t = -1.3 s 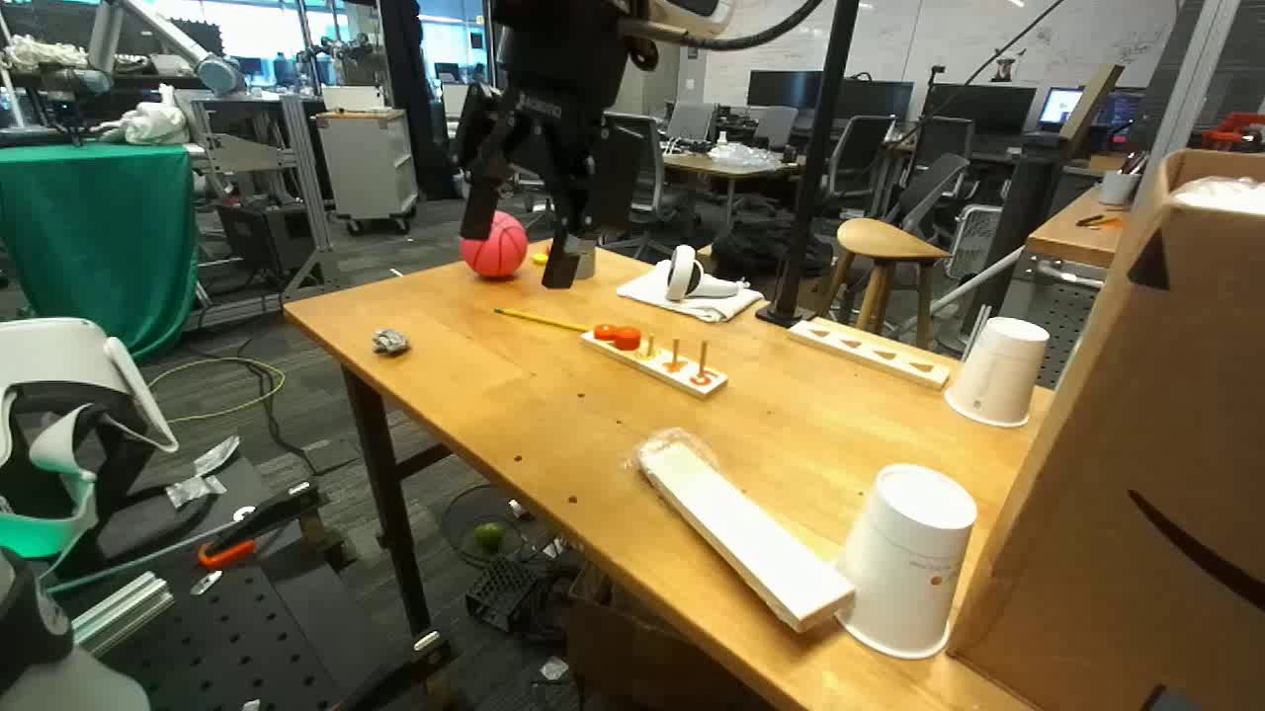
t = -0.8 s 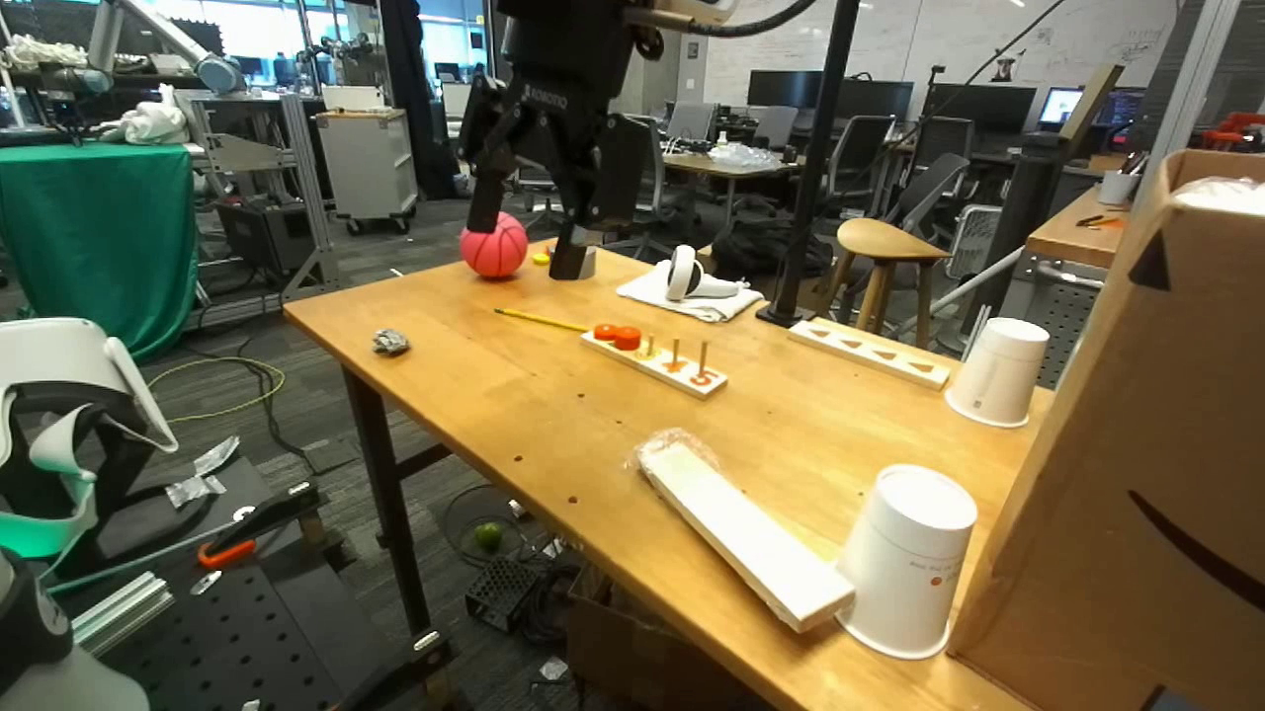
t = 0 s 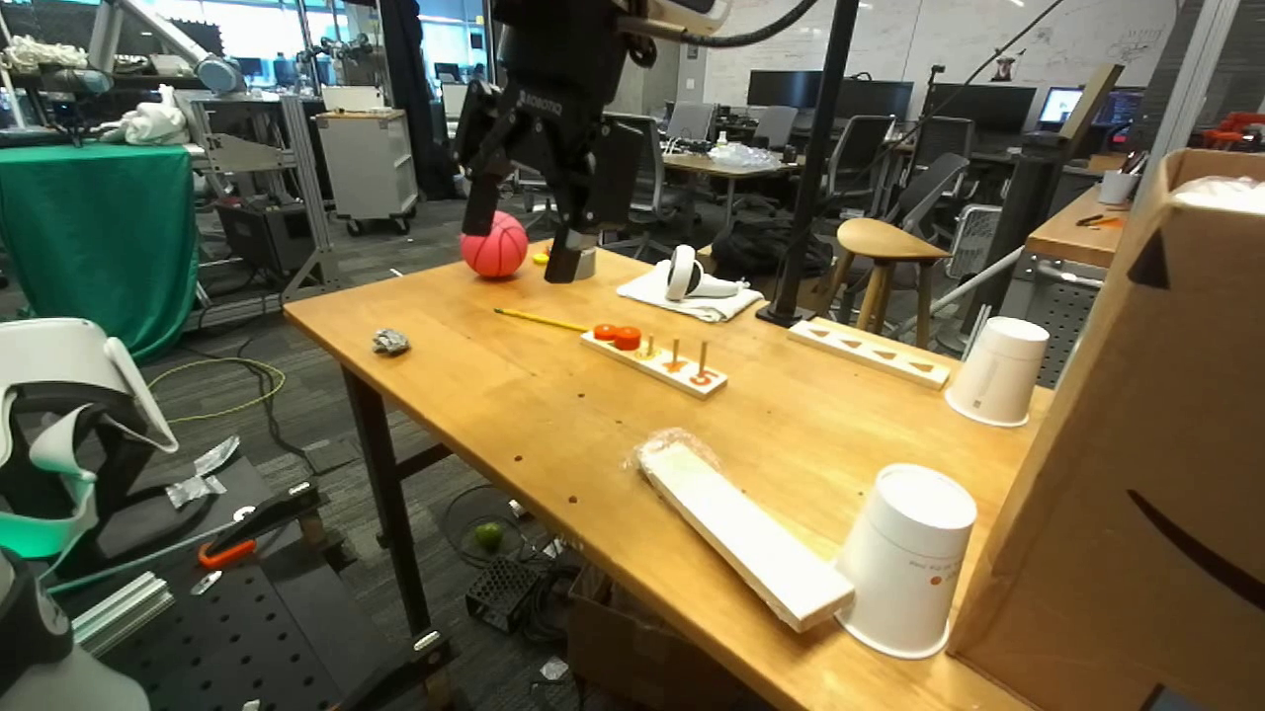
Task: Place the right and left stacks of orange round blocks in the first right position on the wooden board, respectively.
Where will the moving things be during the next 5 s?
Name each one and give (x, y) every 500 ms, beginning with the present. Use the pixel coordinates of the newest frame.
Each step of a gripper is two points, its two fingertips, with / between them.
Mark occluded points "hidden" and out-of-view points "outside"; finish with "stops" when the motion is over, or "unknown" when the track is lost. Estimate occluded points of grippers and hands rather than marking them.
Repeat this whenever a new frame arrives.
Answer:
gripper: (559, 283)/(481, 240) (552, 264)/(471, 236) (570, 274)/(488, 263) (602, 273)/(536, 275) (660, 283)/(613, 295) (696, 302)/(656, 316) (695, 295)/(654, 309) (686, 314)/(642, 326) (659, 325)/(609, 335) (641, 319)/(591, 333) (652, 321)/(606, 340)

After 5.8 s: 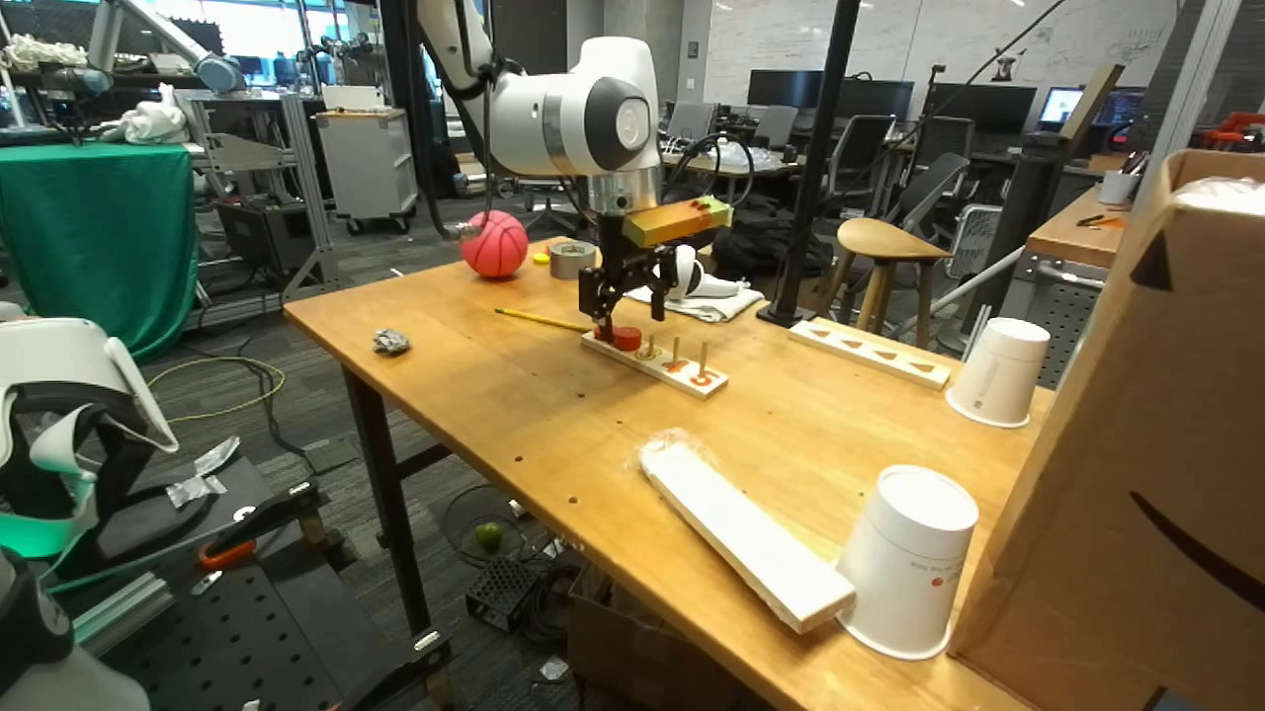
orange round block: (627, 336) (627, 336) (630, 336) (638, 332) (668, 316) (723, 320) (737, 318) (737, 331) (720, 331) stops
orange round block: (627, 344) (627, 344) (630, 344) (638, 340) (668, 324) (723, 327) (737, 328) (737, 339) (745, 369) (767, 392) (779, 399)
gripper: (657, 320)/(610, 340) (654, 325)/(610, 342) (643, 337)/(621, 346) (652, 331)/(630, 340) (681, 315)/(659, 325) (740, 320)/(715, 331) (755, 321)/(729, 332) (755, 332)/(726, 342) (737, 338)/(708, 346) stops

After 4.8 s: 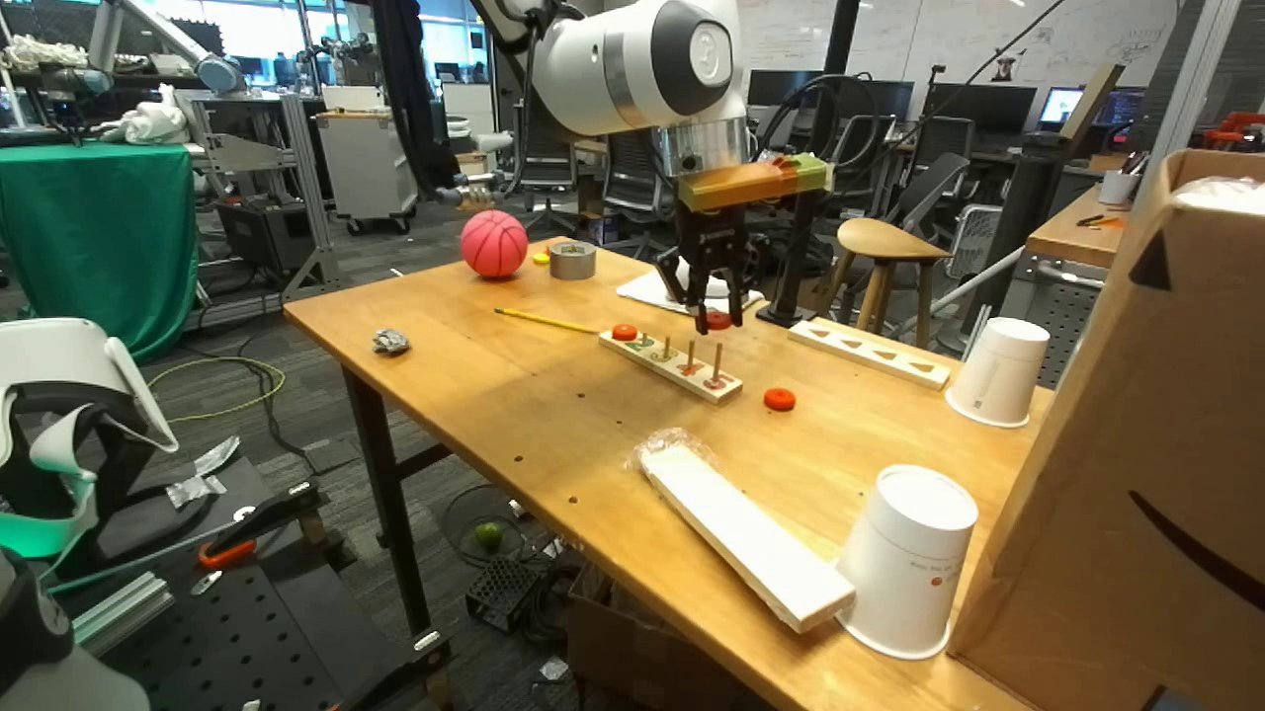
orange round block: (718, 320) (716, 335) (714, 342) (714, 338) (736, 343) (737, 347) (735, 342) (733, 342) (728, 336) (710, 341) (704, 340)
gripper: (736, 325)/(706, 333) (735, 341)/(705, 348) (731, 347)/(702, 354) (731, 343)/(702, 350) (755, 347)/(726, 354) (755, 353)/(725, 359) (755, 347)/(725, 353) (753, 348)/(723, 355) (748, 342)/(718, 349) (727, 347)/(698, 354) (720, 345)/(691, 352)

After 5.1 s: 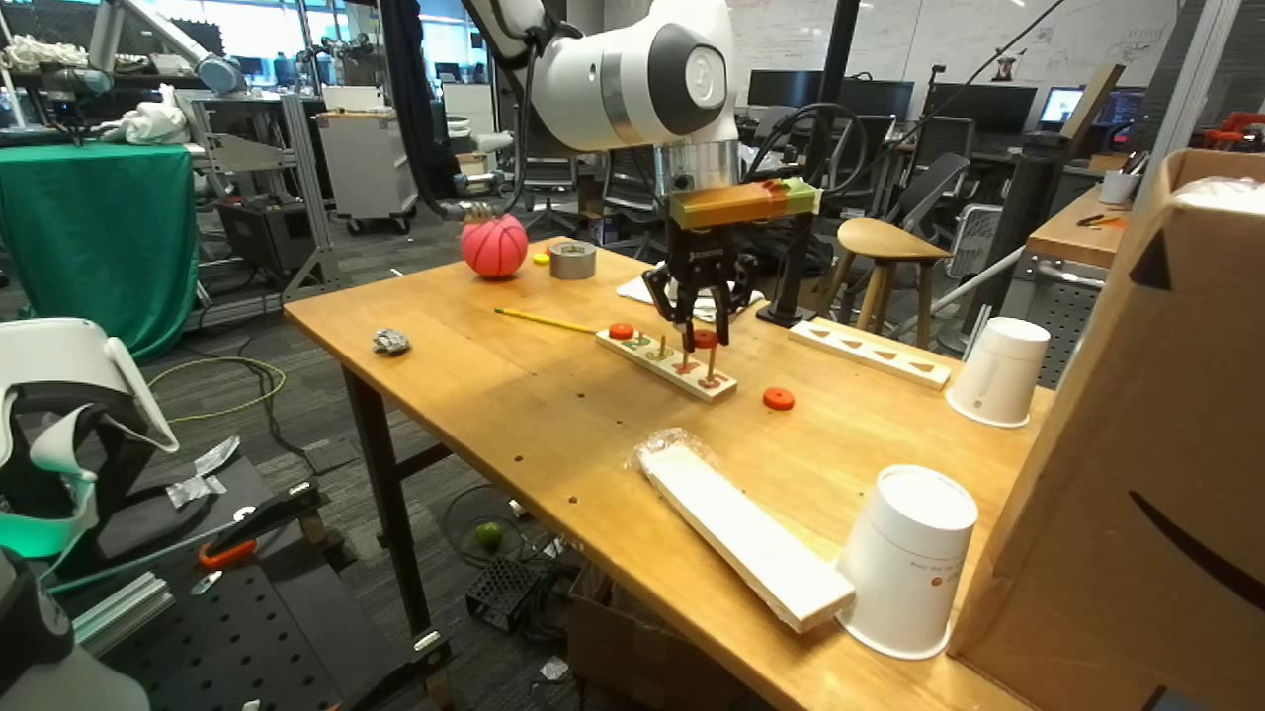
orange round block: (704, 340) (707, 335) (708, 335) (711, 337) (720, 336) (723, 337) (718, 338) (716, 340) (712, 350) (706, 381) (706, 381)
gripper: (722, 344)/(692, 351) (726, 340)/(697, 347) (725, 341)/(696, 347) (727, 343)/(698, 349) (738, 342)/(709, 348) (744, 344)/(715, 350) (735, 344)/(706, 350) (735, 346)/(705, 352) (729, 357)/(700, 363) (748, 335)/(688, 347) (781, 300)/(712, 317)

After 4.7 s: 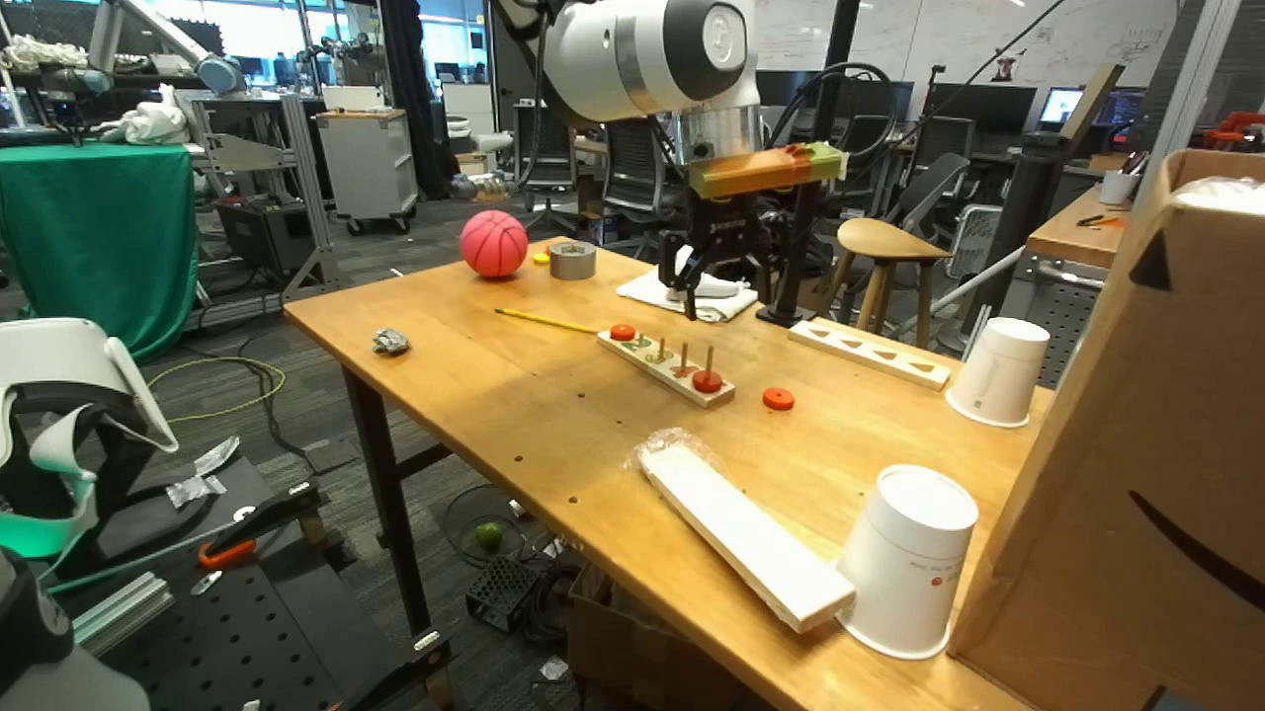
orange round block: (779, 399) (779, 399) (779, 399) (779, 399) (779, 399) (781, 401) (793, 399) (799, 392) (800, 350) (767, 324) (737, 324)
gripper: (763, 304)/(696, 320) (793, 316)/(723, 331) (800, 344)/(734, 355) (813, 377)/(750, 386) (817, 390)/(755, 398) (820, 401)/(766, 408) (810, 402)/(782, 405) (814, 394)/(786, 398) (820, 351)/(791, 356) (783, 327)/(753, 333) (727, 323)/(698, 329)

